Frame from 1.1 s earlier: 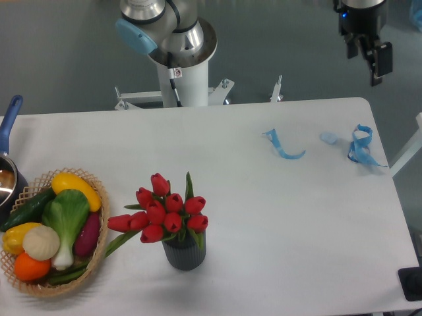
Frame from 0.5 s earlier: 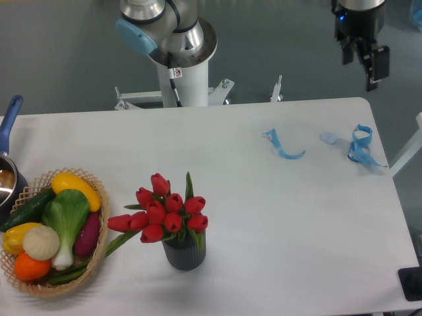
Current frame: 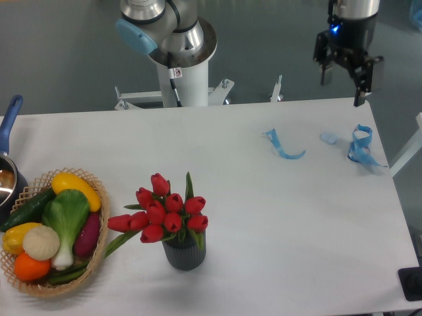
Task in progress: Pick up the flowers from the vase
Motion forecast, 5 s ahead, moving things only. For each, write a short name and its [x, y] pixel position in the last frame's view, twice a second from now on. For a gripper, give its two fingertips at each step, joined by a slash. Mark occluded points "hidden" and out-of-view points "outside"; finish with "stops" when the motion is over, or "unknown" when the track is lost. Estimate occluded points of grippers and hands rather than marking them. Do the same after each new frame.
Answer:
gripper: [359, 101]/[329, 81] [325, 135]/[286, 118] [274, 162]/[236, 142] [219, 196]/[188, 169] [198, 216]/[171, 186] [194, 224]/[168, 193] [193, 227]/[166, 195] [190, 230]/[163, 198] [184, 238]/[159, 206] [177, 234]/[163, 217] [174, 227]/[160, 210]

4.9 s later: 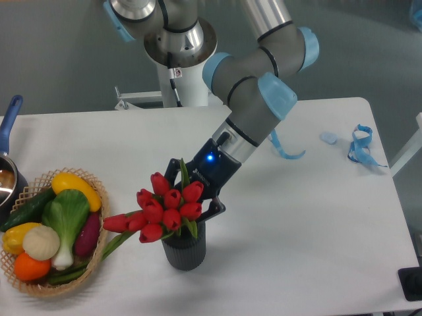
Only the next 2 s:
red tulip bouquet: [162, 212] [161, 199] [160, 187] [157, 161] [234, 158]
gripper: [175, 229]/[161, 213] [173, 217]/[156, 201] [175, 214]/[155, 196] [168, 190]/[144, 172] [240, 181]/[212, 166]

